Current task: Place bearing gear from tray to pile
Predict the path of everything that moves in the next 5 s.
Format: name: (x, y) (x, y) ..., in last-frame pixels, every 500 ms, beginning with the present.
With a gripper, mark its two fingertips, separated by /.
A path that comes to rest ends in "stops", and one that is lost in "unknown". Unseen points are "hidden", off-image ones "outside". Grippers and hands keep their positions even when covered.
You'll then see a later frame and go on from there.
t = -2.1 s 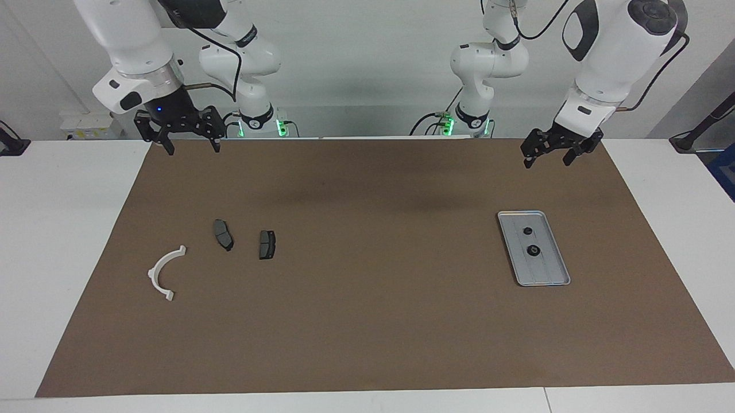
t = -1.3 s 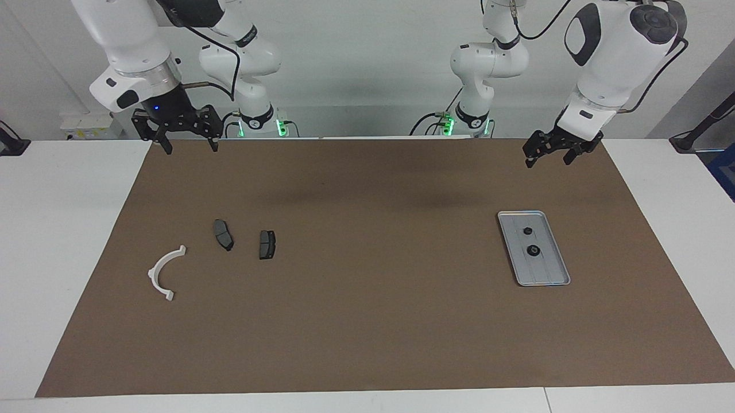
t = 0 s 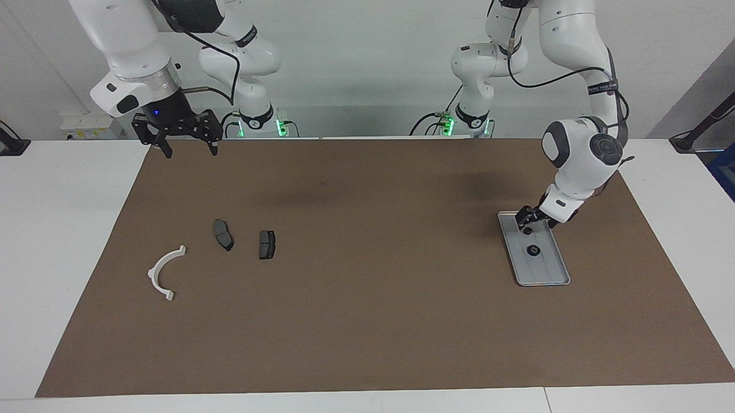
small black bearing gear: (527, 231) (527, 231) (527, 231) (531, 227) (452, 218) (389, 222) (382, 229) stops
robot's left gripper: (522, 228)/(550, 225) (517, 228)/(544, 225) (524, 229)/(533, 228) (527, 226)/(534, 225) (455, 216)/(462, 213) (385, 224)/(392, 220) (379, 229)/(385, 226) (377, 231)/(383, 228) (373, 235)/(395, 225) (455, 231)/(485, 219) (526, 218)/(558, 209)
robot's right gripper: (171, 155)/(213, 153) (184, 193)/(223, 191) (197, 232)/(233, 231) stops

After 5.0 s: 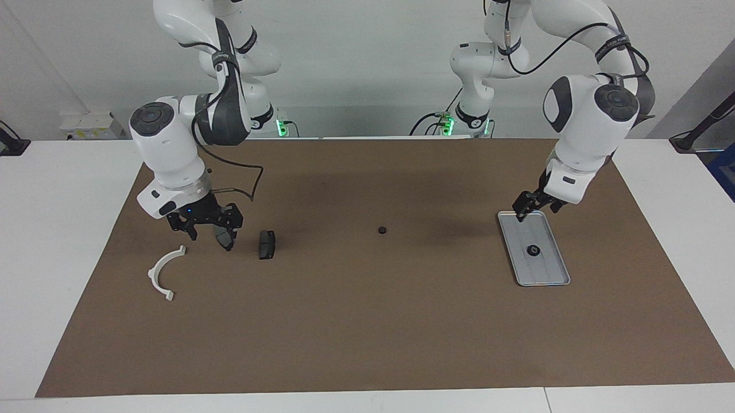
large black bearing gear: (533, 250) (533, 250) (533, 250) (533, 250) (533, 250) (533, 250) (534, 249) (541, 244) (538, 240) (526, 239) (522, 239)
robot's left gripper: (523, 218)/(555, 209) (555, 197)/(588, 188) (553, 200)/(586, 193) (537, 230)/(567, 224) (529, 246)/(558, 240) (524, 249)/(549, 244) (527, 250)/(538, 248) (533, 244)/(543, 242) (535, 237)/(545, 235) (516, 238)/(526, 235) (517, 237)/(527, 234)
robot's right gripper: (196, 238)/(233, 236) (196, 238)/(233, 236) (193, 238)/(230, 237) (193, 238)/(230, 237) (209, 235)/(245, 237) (264, 224)/(295, 233) (327, 214)/(356, 224) (365, 217)/(394, 227) (373, 233)/(401, 244) (373, 227)/(399, 239) (380, 232)/(392, 237)

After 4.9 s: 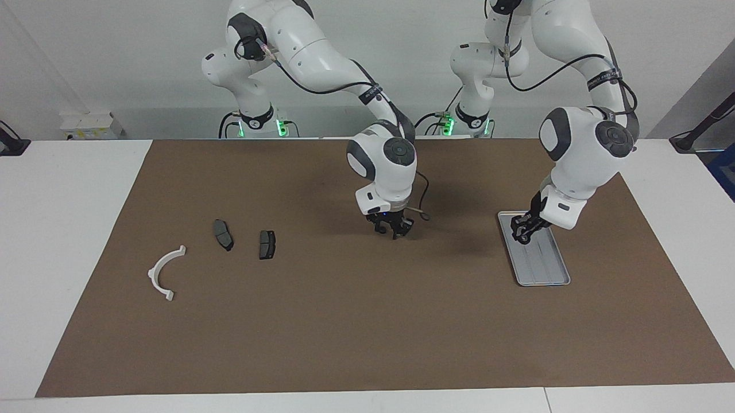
small black bearing gear: (381, 229) (385, 233) (354, 237) (255, 248) (205, 279) (208, 302) stops
large black bearing gear: (523, 239) (520, 239) (464, 227) (406, 214) (385, 219) (388, 227) stops
robot's left gripper: (517, 238)/(527, 235) (514, 237)/(524, 234) (458, 228)/(469, 224) (393, 211)/(404, 206) (378, 224)/(388, 220) (383, 230)/(392, 225) (383, 231)/(392, 227) (383, 232)/(392, 228) (393, 228)/(421, 215) (515, 204)/(546, 193) (575, 171)/(610, 163)
robot's right gripper: (377, 230)/(395, 238) (381, 234)/(388, 237) (350, 237)/(358, 240) (245, 249)/(255, 249) (201, 283)/(211, 282) (204, 304)/(213, 303) (204, 305)/(213, 304) (198, 305)/(218, 303) (190, 297)/(223, 294) (232, 247)/(267, 253) (325, 212)/(354, 227)

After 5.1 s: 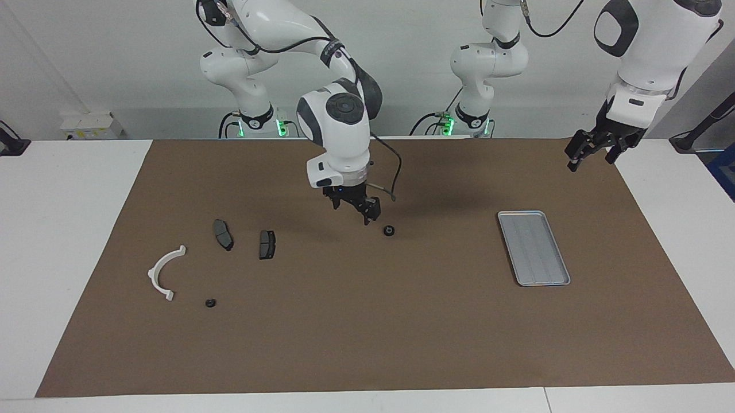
large black bearing gear: (389, 231) (389, 231) (389, 231) (389, 231) (389, 231) (389, 231) (381, 233) (335, 243) (263, 261) (239, 284) (240, 295)
robot's left gripper: (574, 168)/(609, 160) (568, 168)/(603, 161) (562, 164)/(597, 157) (554, 164)/(588, 159) (551, 164)/(585, 159) (551, 164)/(585, 159) (549, 163)/(584, 158) (545, 159)/(579, 155) stops
robot's right gripper: (338, 208)/(366, 223) (367, 199)/(395, 210) (374, 211)/(400, 222) (373, 220)/(399, 231) (377, 227)/(401, 237) (384, 231)/(395, 236) (379, 230)/(389, 235) (331, 240)/(343, 245) (246, 263)/(260, 264) (232, 287)/(245, 288) (233, 297)/(246, 298)

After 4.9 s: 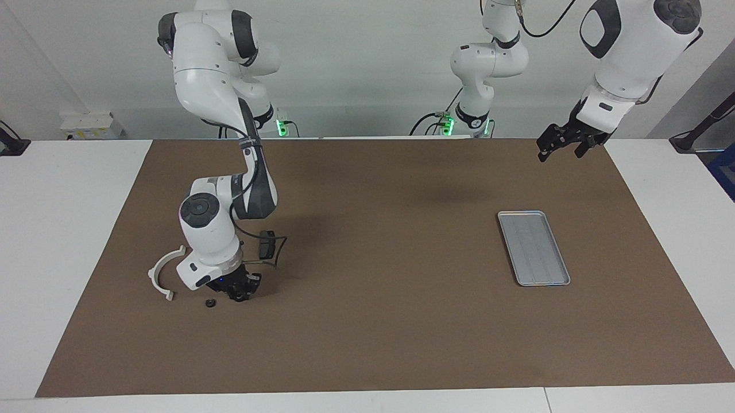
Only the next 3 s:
robot's right gripper: (233, 297)/(246, 297) (228, 296)/(249, 297) (214, 288)/(250, 289) (199, 265)/(236, 268) (172, 166)/(213, 171) (185, 140)/(225, 143) (186, 141)/(227, 143)

